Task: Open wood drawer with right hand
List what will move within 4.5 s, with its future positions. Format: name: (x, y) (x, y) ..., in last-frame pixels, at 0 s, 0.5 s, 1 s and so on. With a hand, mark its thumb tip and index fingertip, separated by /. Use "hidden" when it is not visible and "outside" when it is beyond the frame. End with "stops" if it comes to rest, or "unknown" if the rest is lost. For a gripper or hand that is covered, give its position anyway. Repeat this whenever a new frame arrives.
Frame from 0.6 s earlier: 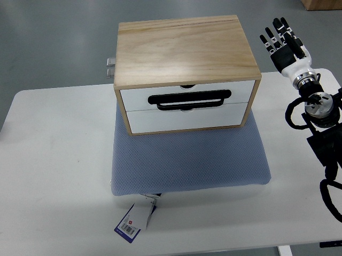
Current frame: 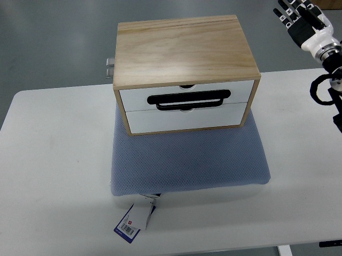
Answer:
white-fronted wooden drawer with black handle: (187, 93) (187, 93) (187, 93) (187, 93) (187, 93) (188, 100) (189, 107) (189, 109) stops
black and white robot hand: (299, 9)/(292, 0) (252, 55)/(237, 36) (204, 101)/(181, 72) (170, 136)/(141, 101) (187, 134)/(162, 102) (196, 145)/(167, 114) (193, 142)/(157, 109) (184, 126)/(146, 88) (176, 109)/(134, 68) outside

